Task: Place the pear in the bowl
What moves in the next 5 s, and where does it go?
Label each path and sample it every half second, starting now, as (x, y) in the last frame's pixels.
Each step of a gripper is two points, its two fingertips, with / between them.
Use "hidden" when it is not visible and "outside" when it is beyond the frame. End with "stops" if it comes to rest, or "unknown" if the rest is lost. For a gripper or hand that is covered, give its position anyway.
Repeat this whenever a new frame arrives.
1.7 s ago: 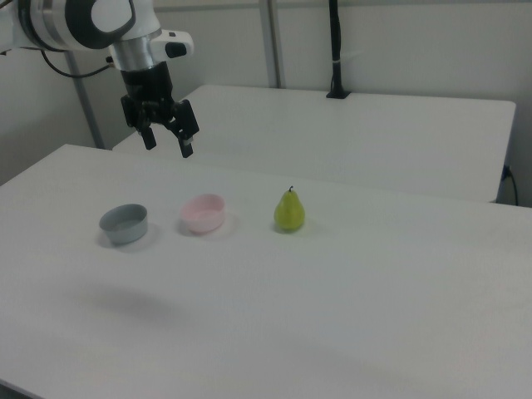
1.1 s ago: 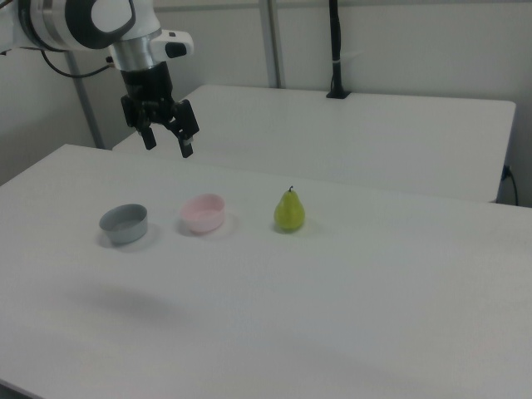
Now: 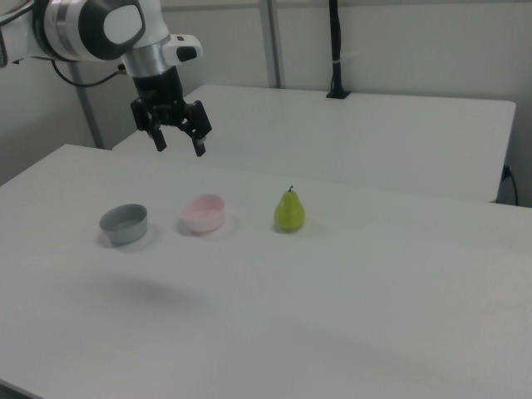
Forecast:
green pear: (289, 212) (289, 212) (289, 212) (289, 212) (289, 212) (289, 212) (290, 212) (290, 211) (289, 197) (279, 180) (250, 164)
gripper: (201, 153)/(165, 149) (235, 165)/(200, 162) (267, 183)/(234, 180) (288, 197)/(256, 194) (302, 207)/(271, 204) (306, 210)/(276, 207) (303, 212)/(281, 209) (303, 212)/(281, 209) (304, 200)/(282, 197) (295, 181)/(272, 178) (262, 164)/(240, 161)

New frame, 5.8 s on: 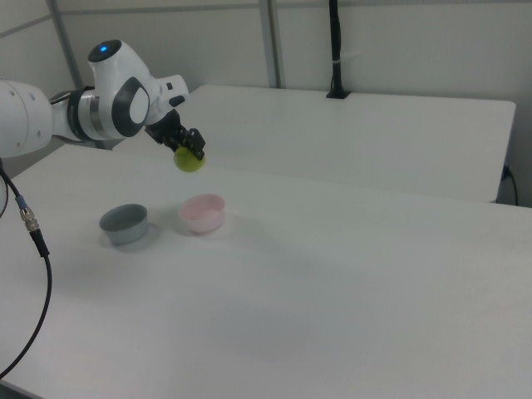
green pear: (189, 155) (191, 168) (193, 182) (195, 195) (200, 199) (201, 205) (201, 208) stops
gripper: (202, 157)/(181, 153) (199, 175)/(179, 171) (202, 192)/(182, 188) (207, 197)/(188, 193) (212, 199)/(193, 196) (214, 204)/(194, 200) (214, 205)/(194, 202) (215, 205)/(193, 201) (216, 192)/(193, 188) (209, 171)/(185, 167) (200, 163)/(171, 158)

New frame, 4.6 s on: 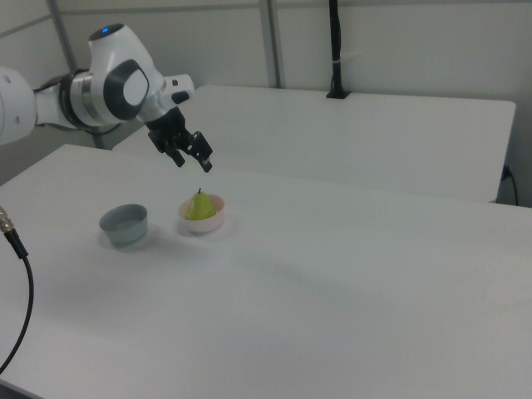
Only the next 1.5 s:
gripper: (208, 169)/(184, 164) (199, 162)/(168, 156) (192, 158)/(156, 153) (186, 151)/(149, 145)

